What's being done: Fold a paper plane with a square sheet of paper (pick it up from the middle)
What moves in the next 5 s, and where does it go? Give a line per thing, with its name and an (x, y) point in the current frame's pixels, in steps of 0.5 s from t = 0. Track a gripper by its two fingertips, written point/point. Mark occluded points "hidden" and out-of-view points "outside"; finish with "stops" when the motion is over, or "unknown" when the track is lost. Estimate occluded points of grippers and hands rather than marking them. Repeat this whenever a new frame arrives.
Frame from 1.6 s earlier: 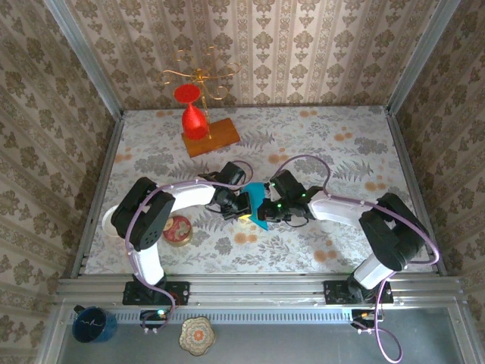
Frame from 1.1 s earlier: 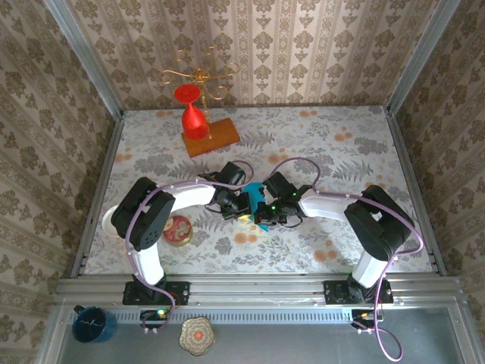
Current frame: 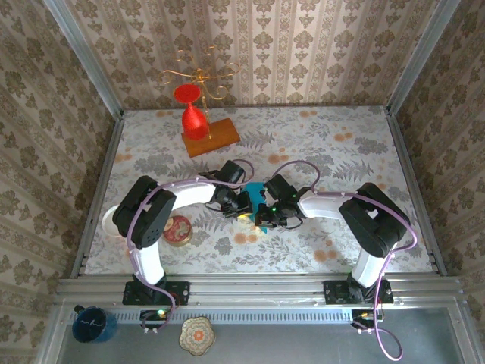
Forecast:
robot's left gripper: (248, 214)/(250, 213) (248, 214)/(250, 214) (248, 214)/(249, 214) (247, 214)/(249, 214) (248, 214)/(249, 214) (248, 211)/(250, 211) (253, 214)/(255, 213) (254, 218)/(255, 217) (245, 211)/(247, 211) (233, 202)/(234, 201) (231, 200)/(237, 198)
robot's right gripper: (257, 223)/(258, 223) (259, 222)/(260, 222) (259, 223)/(260, 223) (266, 234)/(266, 234) (262, 223)/(263, 223) (263, 226)/(263, 226) (263, 226)/(263, 226) (262, 226)/(263, 226) (262, 226)/(262, 226) (263, 225)/(263, 225) (261, 209)/(265, 210)

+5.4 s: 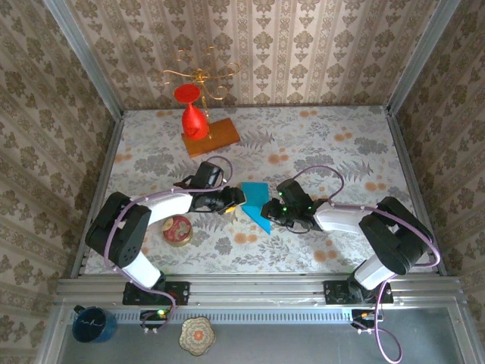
blue folded paper: (256, 203) (258, 203) (259, 203) (260, 200) (252, 193) (249, 193) (248, 194) (248, 195) (247, 195) (245, 197) (244, 200)
robot's left gripper: (235, 206)/(244, 201) (245, 209)/(254, 203) (249, 205)/(255, 201) (252, 203)/(253, 202) (246, 190)/(246, 190) (243, 190)/(244, 190) (244, 190)/(244, 190) (244, 191)/(245, 190) (244, 191)/(245, 191) (230, 196)/(239, 190) (222, 203)/(231, 196)
robot's right gripper: (263, 212)/(268, 214) (266, 213)/(271, 215) (268, 212)/(272, 214) (270, 212)/(274, 214) (272, 203)/(282, 203) (254, 206)/(263, 202) (255, 208)/(264, 203) (257, 208)/(263, 203) (260, 206)/(263, 204) (262, 210)/(262, 210) (258, 213)/(258, 213)

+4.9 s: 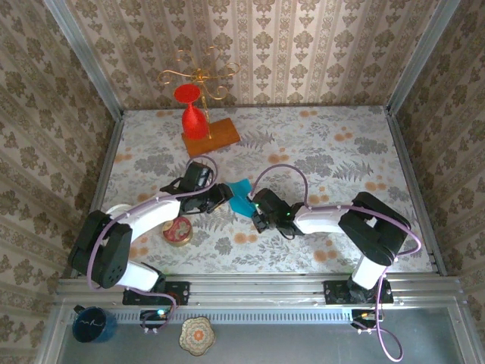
robot's left gripper: (221, 202)/(231, 196) (232, 207)/(242, 202) (242, 206)/(250, 202) (244, 207)/(253, 203) (243, 208)/(254, 204) (243, 208)/(254, 205) (242, 209)/(255, 205) (242, 209)/(255, 205) (242, 209)/(255, 205) (243, 195)/(256, 191) (254, 196)/(258, 195)

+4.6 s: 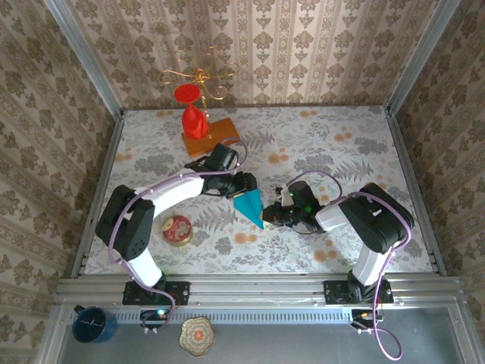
robot's left gripper: (243, 192)/(255, 188) (256, 195)/(259, 194) (256, 196)/(258, 195) (256, 199)/(258, 198) stops
robot's right gripper: (261, 216)/(261, 216) (261, 216)/(261, 216) (261, 216)/(262, 216) (261, 216)/(262, 216) (261, 216)/(262, 216) (261, 216)/(262, 216) (261, 215)/(262, 216) (270, 215)/(274, 217) (256, 214)/(259, 215) (258, 219)/(261, 219) (257, 220)/(260, 221)

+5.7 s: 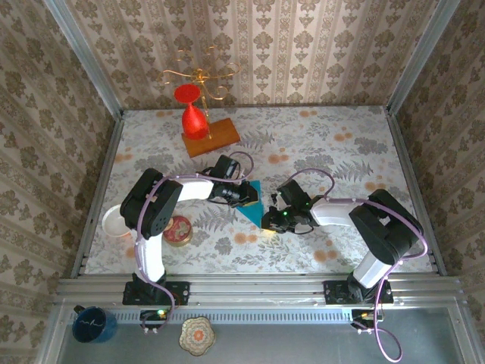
robot's left gripper: (255, 201)/(258, 200) (255, 201)/(258, 200) (255, 201)/(258, 200) (255, 201)/(258, 200) (255, 201)/(258, 200) (254, 201)/(257, 199) (248, 194)/(252, 191) (249, 198)/(253, 195) stops
robot's right gripper: (262, 227)/(265, 228) (265, 215)/(271, 217) (261, 217)/(265, 218) (262, 212)/(266, 213) (260, 215)/(264, 216) (259, 215)/(260, 216) (262, 218)/(262, 219) (260, 218)/(262, 219) (258, 215)/(261, 216) (258, 213)/(259, 214) (257, 210)/(260, 211)

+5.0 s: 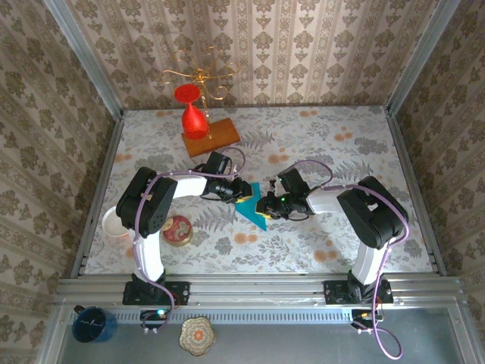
robot's right gripper: (257, 210)/(260, 211) (257, 208)/(259, 209) (256, 207)/(260, 208) (258, 205)/(261, 206) (256, 210)/(259, 211) (257, 213)/(260, 214) (260, 218)/(262, 218) (265, 228)/(266, 228) (264, 222)/(266, 222) (253, 216)/(253, 216) (259, 223)/(259, 223)

